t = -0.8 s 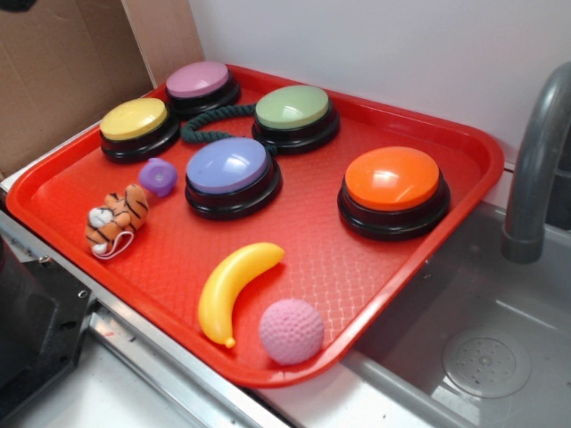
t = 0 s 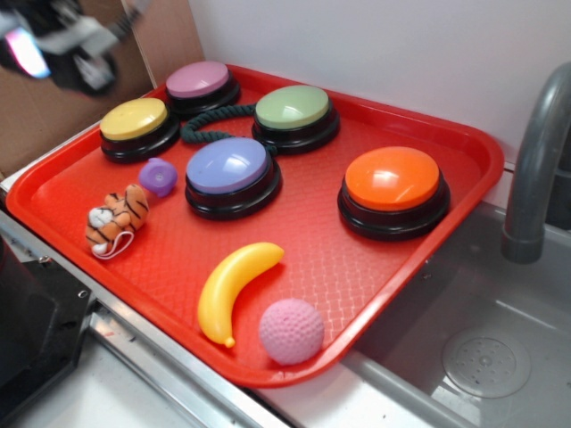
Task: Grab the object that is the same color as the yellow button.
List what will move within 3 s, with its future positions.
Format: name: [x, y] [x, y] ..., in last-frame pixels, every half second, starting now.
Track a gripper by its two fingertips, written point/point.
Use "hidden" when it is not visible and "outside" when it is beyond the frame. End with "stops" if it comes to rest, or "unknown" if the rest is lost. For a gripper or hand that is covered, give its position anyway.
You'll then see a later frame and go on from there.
yellow toy banana: [230, 285] [227, 284] [224, 283] [221, 281] [202, 183] [157, 85] [141, 183]
robot's right gripper: [51, 76]/[101, 88] [161, 214]/[225, 230] [191, 273]/[260, 290] [208, 289]/[253, 299] [188, 189]/[226, 203] [146, 78]/[178, 90] [128, 60]/[174, 79]

